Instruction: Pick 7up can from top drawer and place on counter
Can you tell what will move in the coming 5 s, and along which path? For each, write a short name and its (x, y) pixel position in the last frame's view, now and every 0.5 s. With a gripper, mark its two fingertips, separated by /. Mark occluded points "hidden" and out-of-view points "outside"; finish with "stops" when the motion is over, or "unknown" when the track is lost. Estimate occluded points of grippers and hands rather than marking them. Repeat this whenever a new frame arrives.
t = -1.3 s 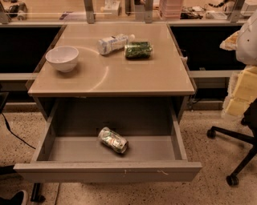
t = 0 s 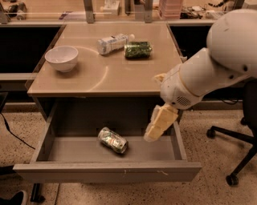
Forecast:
robot gripper with yellow fingers: (149, 139)/(154, 78) (146, 137)/(154, 77) (133, 143)/(144, 88) (117, 145)/(127, 96) (106, 147)/(120, 100) (103, 145)/(121, 99) (103, 144)/(123, 99) (101, 148)/(122, 105) (100, 151)/(121, 111) (102, 155)/(124, 116) (104, 159)/(127, 121)

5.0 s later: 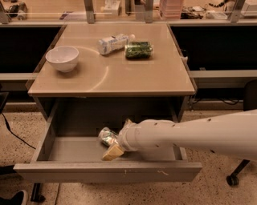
silver and green 7up can: (113, 140) (113, 139) (114, 139) (117, 130) (120, 121) (132, 115) (139, 109) (133, 99) (126, 83) (120, 69) (119, 68)
robot gripper with yellow fingers: (104, 159)/(127, 121) (107, 153)/(123, 126) (110, 147)/(119, 130) (113, 138)/(122, 121) (117, 129)/(125, 111) (129, 125)/(138, 105) (135, 119)/(145, 97) (130, 109)/(138, 88) (125, 92)/(130, 72) (121, 78)/(124, 58) (120, 77)/(123, 58)

